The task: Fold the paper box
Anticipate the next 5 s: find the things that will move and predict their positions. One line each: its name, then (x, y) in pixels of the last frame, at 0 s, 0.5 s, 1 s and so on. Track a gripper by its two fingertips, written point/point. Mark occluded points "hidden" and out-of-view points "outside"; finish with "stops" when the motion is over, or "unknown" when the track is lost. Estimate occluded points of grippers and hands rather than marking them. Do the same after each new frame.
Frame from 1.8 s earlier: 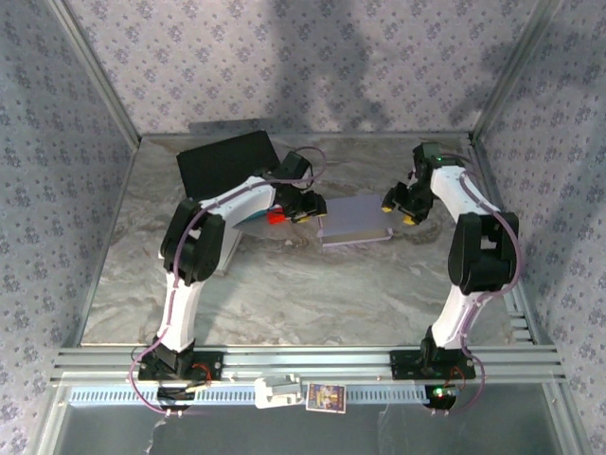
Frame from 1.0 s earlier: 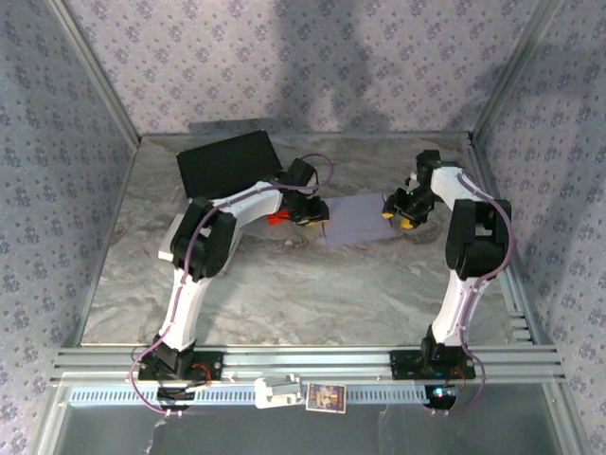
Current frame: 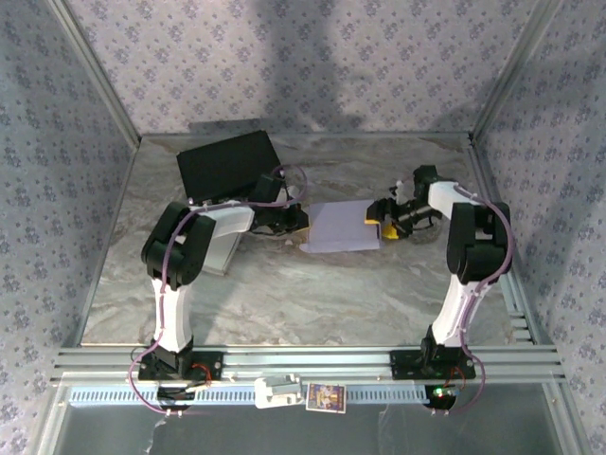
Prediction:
lilac paper box: (344, 227) (337, 223) (333, 224) (332, 230) (331, 235) (331, 237) (330, 240) (329, 245) (322, 239) (320, 239) (312, 244)
robot's left gripper: (307, 226)/(308, 226) (302, 226)/(304, 225) (281, 201)/(291, 200) (292, 239)/(300, 256) (293, 231)/(301, 249) (280, 232)/(292, 259) (296, 230)/(304, 252) (293, 243)/(298, 259) (293, 242)/(297, 253) (290, 242)/(293, 253) (283, 247)/(287, 258)
robot's right gripper: (366, 221)/(381, 232) (352, 219)/(359, 228) (352, 203)/(356, 214) (339, 226)/(343, 238) (343, 231)/(346, 242) (348, 232)/(351, 242) (345, 233)/(348, 245) (342, 228)/(351, 250) (367, 216)/(379, 237) (361, 200)/(373, 200) (351, 216)/(362, 211)

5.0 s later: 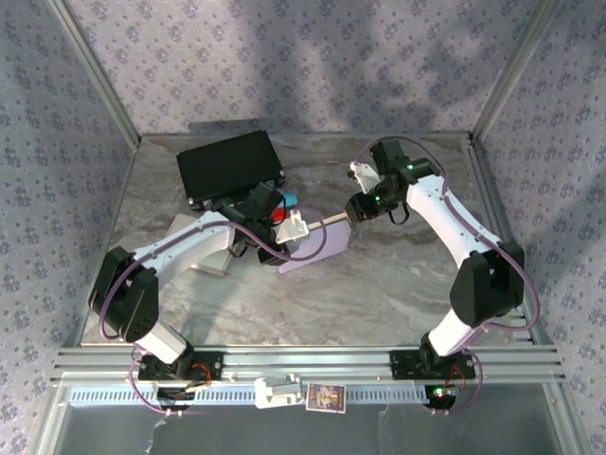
robot's left gripper: (283, 247)/(287, 258) (282, 246)/(286, 257) (283, 246)/(286, 257) (283, 247)/(286, 258) (283, 247)/(287, 257) (281, 247)/(284, 256) (279, 242)/(285, 255) (295, 240)/(299, 252) stops
robot's right gripper: (350, 216)/(362, 211) (349, 218)/(357, 214) (349, 215)/(353, 213) (348, 217)/(351, 215) (350, 214)/(350, 214) (349, 220)/(349, 219) (348, 224)/(348, 224) (345, 222)/(346, 222) (345, 221)/(347, 221) (341, 222)/(356, 224) (339, 225)/(350, 226)

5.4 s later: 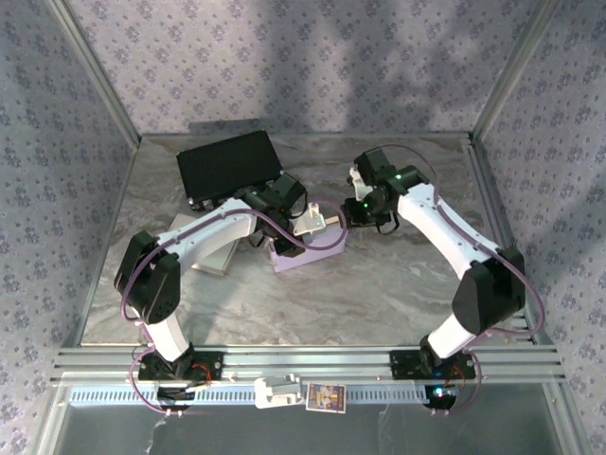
robot's right gripper: (345, 223)/(360, 222) (347, 218)/(359, 213) (346, 217)/(353, 214) (345, 216)/(350, 214) (346, 216)/(347, 215) (345, 219)/(346, 219) (344, 218)/(345, 218) (346, 216)/(346, 216) (347, 219)/(347, 219) (347, 218)/(348, 218) (344, 215)/(344, 215)

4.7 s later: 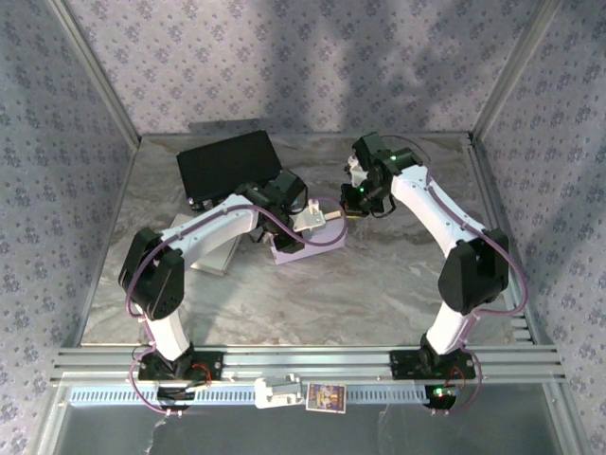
robot's left gripper: (294, 236)/(298, 246) (294, 236)/(298, 247) (292, 234)/(297, 246) (291, 232)/(296, 244) (290, 231)/(296, 244) (278, 230)/(288, 245) (252, 224)/(263, 229) (254, 234)/(265, 237) (258, 232)/(268, 236) (261, 234)/(266, 236) (265, 234)/(266, 234)
robot's right gripper: (344, 215)/(345, 215) (345, 218)/(346, 218) (346, 221)/(347, 221) (345, 222)/(346, 222) (346, 228)/(347, 228) (348, 227)/(348, 226) stops

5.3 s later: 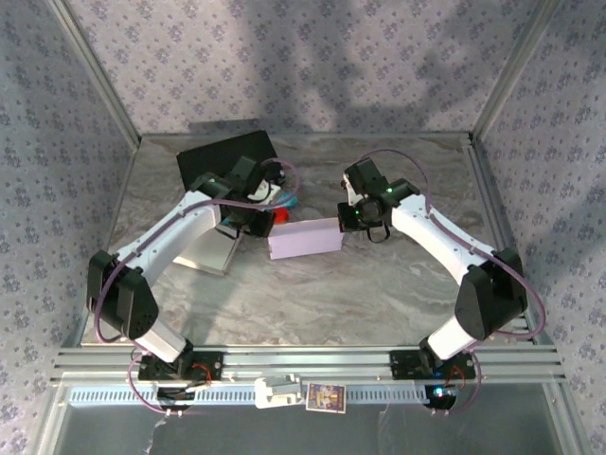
lilac paper box: (305, 238) (306, 238) (306, 237) (306, 237) (306, 237) (307, 237) (307, 238) (306, 238) (315, 238) (321, 240) (321, 240)
robot's left gripper: (266, 232)/(267, 232) (269, 229)/(269, 229) (270, 228)/(271, 228) (272, 225)/(272, 225) (270, 227)/(271, 227) (270, 228)/(270, 228) (269, 232)/(270, 232) (269, 236)/(270, 236) (273, 239)/(274, 239) (281, 238)/(282, 238) (282, 238)/(283, 238)
robot's right gripper: (345, 223)/(345, 223) (346, 223)/(347, 223) (346, 223)/(347, 223) (347, 222)/(348, 222) (344, 220)/(345, 220) (344, 220)/(345, 220) (343, 220)/(344, 220) (343, 221)/(344, 221) (338, 214)/(351, 219) (347, 215)/(361, 225) (352, 219)/(362, 238)

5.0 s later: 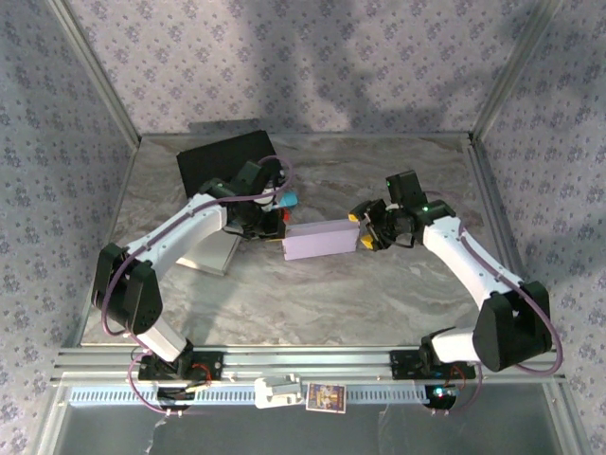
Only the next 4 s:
lilac paper box: (321, 240) (320, 239) (320, 238) (320, 238) (320, 239) (323, 240) (329, 266) stops
robot's left gripper: (282, 238)/(283, 238) (282, 238)/(284, 238) (274, 224)/(283, 218) (274, 236)/(284, 229) (277, 239)/(285, 234) (284, 240)/(289, 237) (282, 279)/(291, 277) (224, 222)/(254, 211) (158, 251)/(192, 243)
robot's right gripper: (352, 219)/(362, 238) (353, 220)/(358, 231) (353, 223)/(357, 232) (353, 224)/(356, 232) (353, 226)/(356, 233) (355, 226)/(362, 239) (375, 256)/(385, 269) (413, 212)/(447, 230) (407, 237)/(440, 240)

